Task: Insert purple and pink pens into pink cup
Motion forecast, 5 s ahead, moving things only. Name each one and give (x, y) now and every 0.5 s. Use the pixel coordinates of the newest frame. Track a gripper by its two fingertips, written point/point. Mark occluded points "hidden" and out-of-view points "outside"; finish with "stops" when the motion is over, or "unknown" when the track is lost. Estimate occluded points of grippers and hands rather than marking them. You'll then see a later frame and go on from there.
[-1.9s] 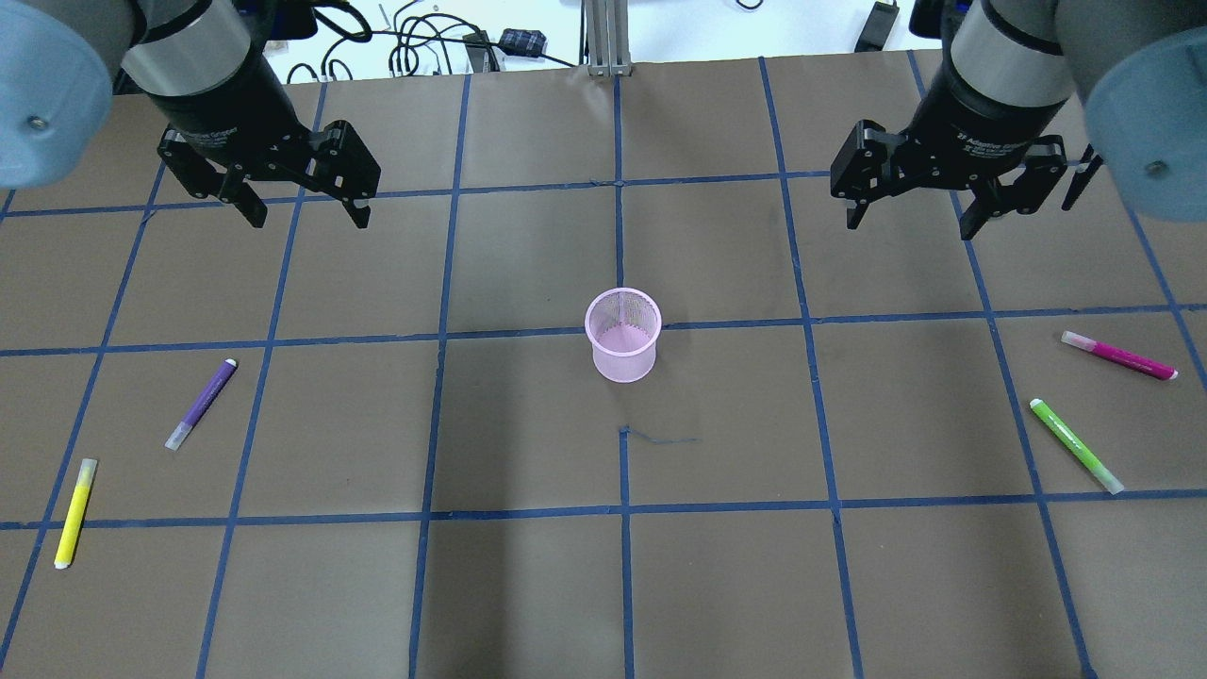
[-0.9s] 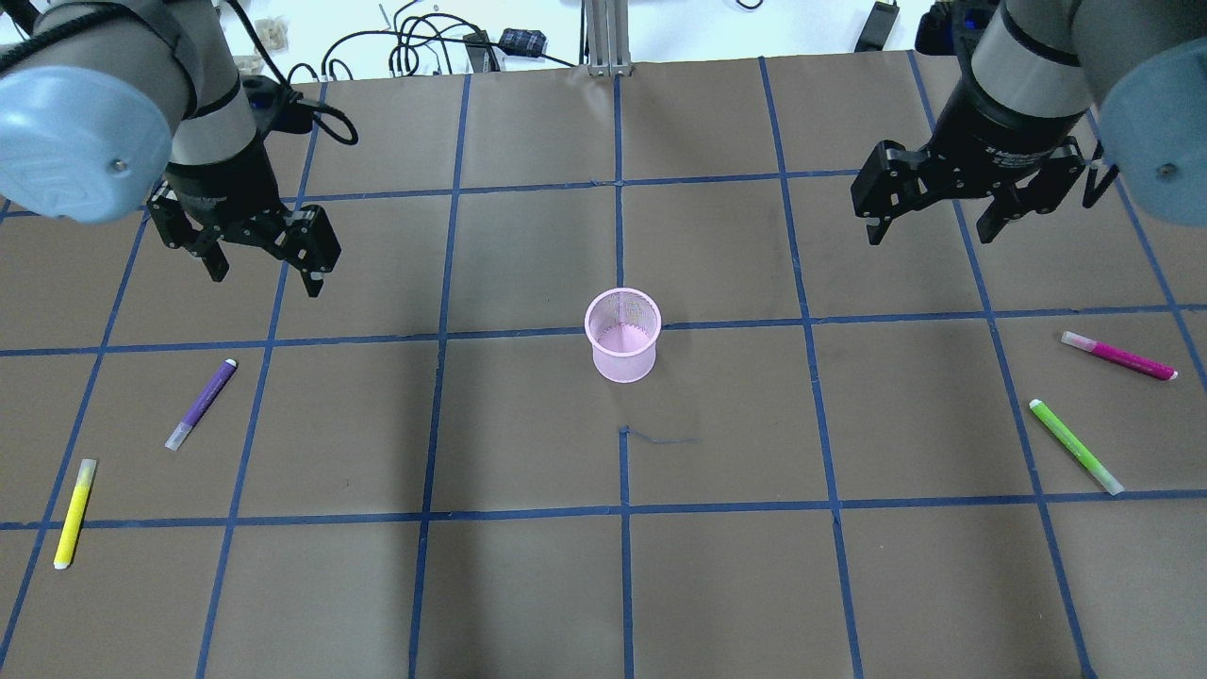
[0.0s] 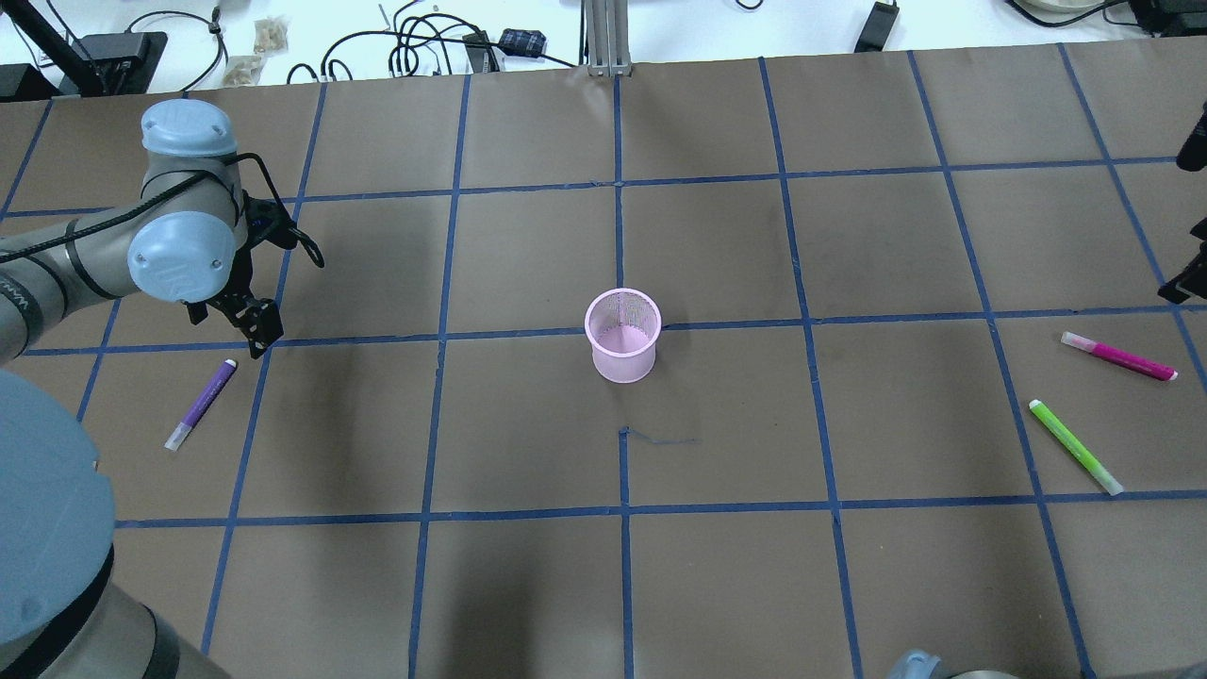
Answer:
purple pen: (202, 404) (202, 404) (202, 404) (202, 404) (202, 404) (202, 404) (202, 404) (202, 404) (202, 405) (204, 400) (209, 378)
pink pen: (1118, 355) (1118, 355) (1118, 355) (1118, 355) (1118, 355) (1118, 355) (1119, 349) (1122, 330) (1078, 291) (962, 248) (841, 255)
robot's left gripper: (204, 325)/(259, 355) (204, 337)/(255, 368) (193, 354)/(245, 381) (198, 363)/(244, 387) (214, 372)/(243, 387) (222, 377)/(242, 387) (222, 378)/(241, 387) (224, 376)/(242, 385) (224, 374)/(241, 383) (224, 375)/(233, 379) (216, 353)/(226, 358)
robot's right gripper: (1168, 292)/(1200, 237) (1203, 319)/(1201, 257) (1173, 353)/(1162, 293) (1165, 385)/(1153, 326) (1163, 398)/(1151, 339) (1169, 394)/(1160, 345) (1163, 395)/(1157, 360) (1193, 370)/(1191, 358) (1147, 297)/(1145, 284) (1017, 244)/(1017, 231) (885, 248)/(888, 235)

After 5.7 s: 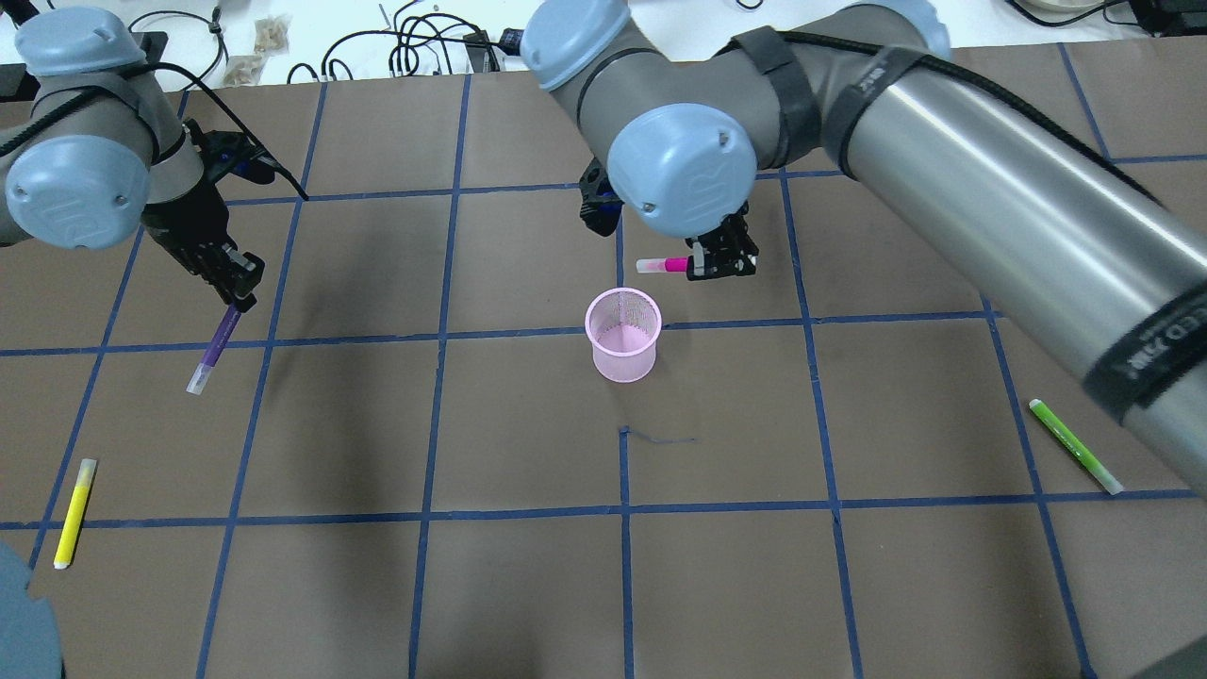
purple pen: (217, 347) (227, 339) (238, 336) (240, 339) (240, 340) (263, 329) (354, 303) (499, 281) (586, 277) (604, 285) (622, 294)
pink pen: (673, 266) (641, 291) (640, 310) (634, 320) (628, 330) stops
robot's left gripper: (238, 304)/(249, 309) (247, 295)/(257, 299) (258, 289)/(269, 293) (262, 296)/(272, 300) (258, 293)/(269, 297) (264, 283)/(275, 288) (362, 252)/(374, 256) (510, 226)/(524, 228) (598, 213)/(613, 212) (617, 219)/(631, 218) (612, 245)/(626, 244)
robot's right gripper: (751, 271)/(753, 257) (718, 295)/(721, 282) (709, 319)/(713, 305) (699, 328)/(703, 315) (692, 330)/(697, 313) (688, 319)/(711, 253) (797, 246)/(853, 190) (894, 224)/(977, 197) (890, 263)/(980, 244) (901, 254)/(1004, 255) (870, 248)/(976, 254)

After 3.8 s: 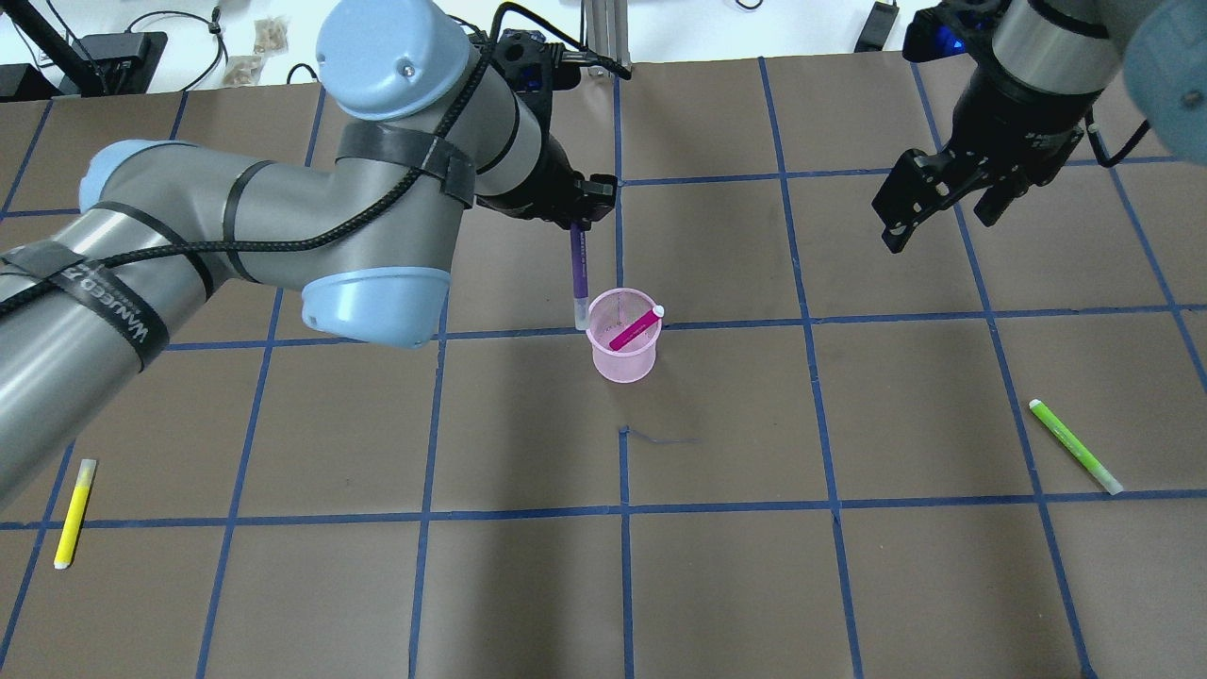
purple pen: (579, 274) (597, 282) (615, 290) (618, 297) (618, 295) (619, 297) (617, 313) stops
robot's left gripper: (572, 220)/(587, 221) (614, 211)/(628, 209) (615, 232)/(629, 231) (609, 249)/(622, 249) (610, 247)/(624, 246) (611, 249)/(624, 249) (606, 254)/(627, 253) (586, 243)/(643, 241) (492, 214)/(568, 213) (302, 186)/(392, 194) (280, 172)/(375, 175)
robot's right gripper: (893, 245)/(979, 222) (897, 268)/(994, 258) (888, 244)/(994, 251) (857, 252)/(962, 255) (858, 250)/(963, 253) (860, 251)/(965, 255) stops

